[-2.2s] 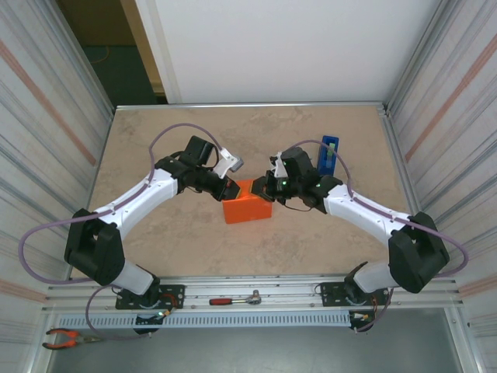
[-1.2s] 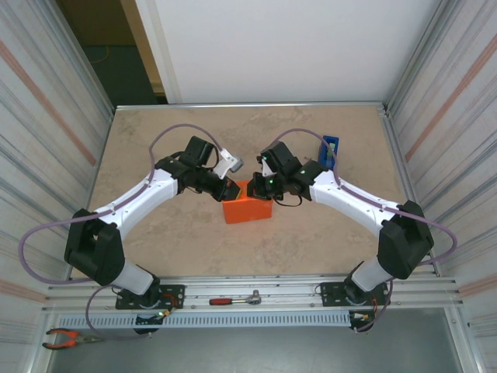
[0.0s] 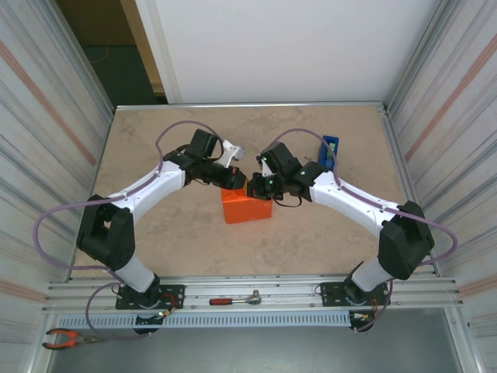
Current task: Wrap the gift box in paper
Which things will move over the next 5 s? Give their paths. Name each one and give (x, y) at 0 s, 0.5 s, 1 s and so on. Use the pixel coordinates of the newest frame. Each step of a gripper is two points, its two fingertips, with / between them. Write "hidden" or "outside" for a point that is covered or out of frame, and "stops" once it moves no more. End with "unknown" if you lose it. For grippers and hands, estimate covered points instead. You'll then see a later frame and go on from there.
robot's left gripper: (248, 184)/(248, 184) (245, 182)/(245, 182) (243, 192)/(243, 193) (242, 192)/(243, 193) (243, 197)/(243, 197) stops

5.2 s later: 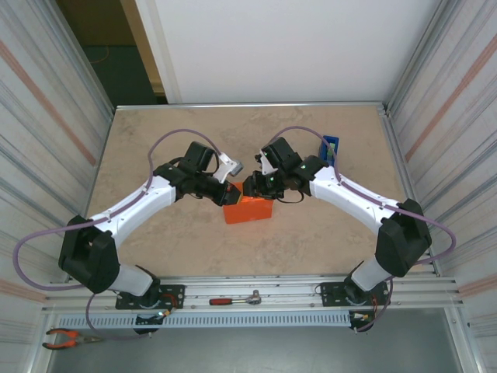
robot's right gripper: (244, 193)/(251, 194) (257, 182)/(262, 183) (244, 180)/(244, 180) (241, 187)/(242, 188) (243, 190)/(244, 190) (249, 198)/(249, 198) (249, 201)/(249, 201) (248, 202)/(249, 202) (252, 206)/(253, 206) (255, 209)/(256, 209) (250, 209)/(250, 209)

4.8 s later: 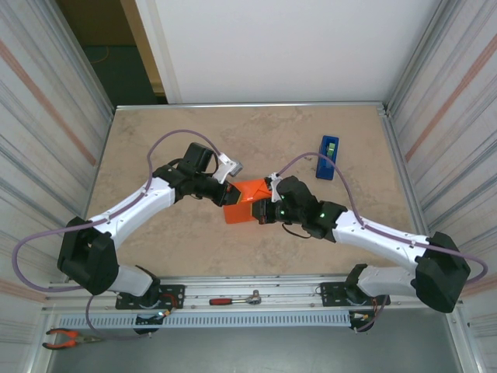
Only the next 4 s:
orange wrapped gift box: (247, 201) (247, 200) (247, 199) (247, 200) (247, 201) (241, 183) (238, 171) stops
robot's left gripper: (242, 198)/(242, 198) (242, 197)/(242, 198) (242, 196)/(242, 196) (242, 197)/(242, 197) (233, 174)/(248, 182) (182, 160)/(206, 160) (156, 167)/(183, 166) (150, 179)/(176, 179) (152, 175)/(178, 176)
robot's right gripper: (251, 208)/(252, 207) (248, 203)/(249, 203) (252, 202)/(252, 202) (272, 202)/(273, 202) (260, 217)/(260, 217) (241, 186)/(242, 186) (279, 151)/(302, 157) (343, 183)/(367, 191) (334, 172)/(359, 175)

